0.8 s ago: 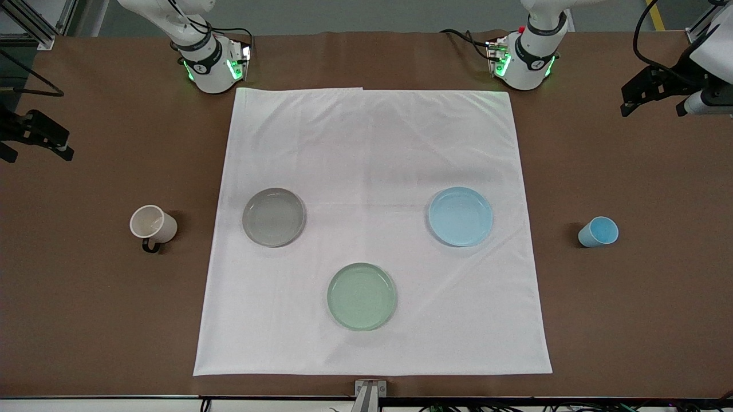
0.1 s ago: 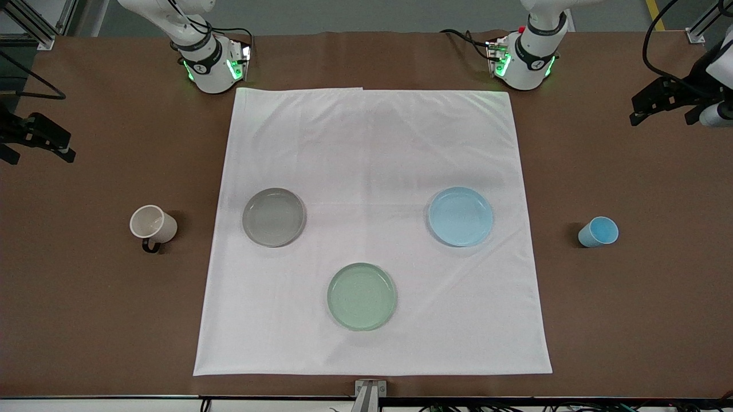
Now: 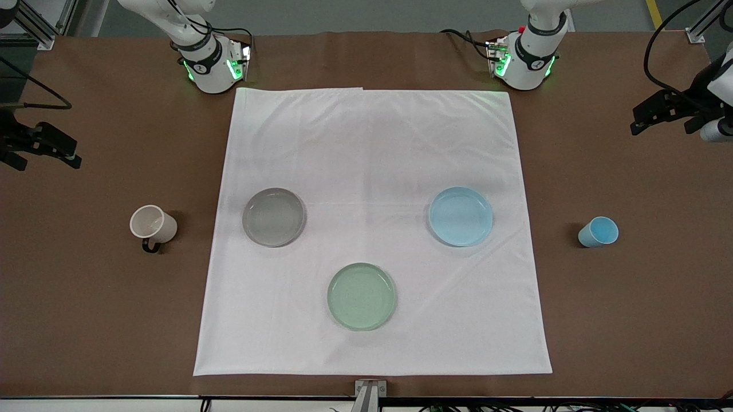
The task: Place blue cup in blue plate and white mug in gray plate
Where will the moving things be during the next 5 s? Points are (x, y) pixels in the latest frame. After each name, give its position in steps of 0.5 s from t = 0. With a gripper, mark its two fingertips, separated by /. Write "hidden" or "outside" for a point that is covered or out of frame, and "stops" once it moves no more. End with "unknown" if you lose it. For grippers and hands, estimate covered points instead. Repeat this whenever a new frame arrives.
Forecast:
white mug with black handle: (153, 225) (153, 225) (153, 225) (153, 225) (153, 225) (153, 225) (153, 225) (163, 219) (208, 211) (266, 209) (267, 213)
blue cup: (598, 232) (598, 232) (598, 232) (598, 232) (598, 232) (598, 232) (598, 232) (592, 236) (564, 234) (508, 222) (473, 219)
robot's left gripper: (634, 131)/(684, 129) (646, 165)/(689, 161) (627, 198)/(665, 195) (619, 209)/(656, 207) (613, 223)/(650, 221) (610, 224)/(643, 224) (605, 230)/(629, 232) (610, 232)/(611, 232) (582, 237)/(583, 237) (520, 220)/(522, 220) (482, 217)/(484, 217)
robot's right gripper: (27, 166)/(77, 164) (61, 198)/(105, 197) (98, 249)/(134, 245) (122, 252)/(154, 249) (133, 248)/(162, 245) (141, 248)/(158, 246) (144, 247)/(153, 247) (147, 244)/(154, 244) (205, 232)/(212, 232) (260, 235)/(267, 235) (260, 237)/(266, 237)

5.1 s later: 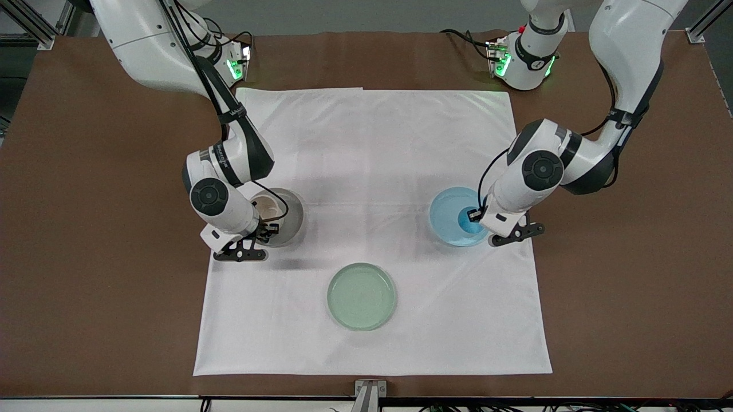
robot's left gripper: (481, 219)/(482, 219) (469, 226)/(483, 222) (480, 235)/(512, 224) (546, 241)/(587, 236) (619, 198)/(670, 194) (631, 177)/(681, 174) (630, 135)/(680, 131) (635, 144)/(686, 140) (620, 146)/(670, 144) stops
robot's right gripper: (260, 237)/(266, 237) (262, 237)/(268, 237) (249, 232)/(270, 231) (149, 180)/(188, 181) (88, 170)/(128, 169) (49, 178)/(96, 176) (24, 182)/(75, 179) (25, 176)/(75, 174) stops

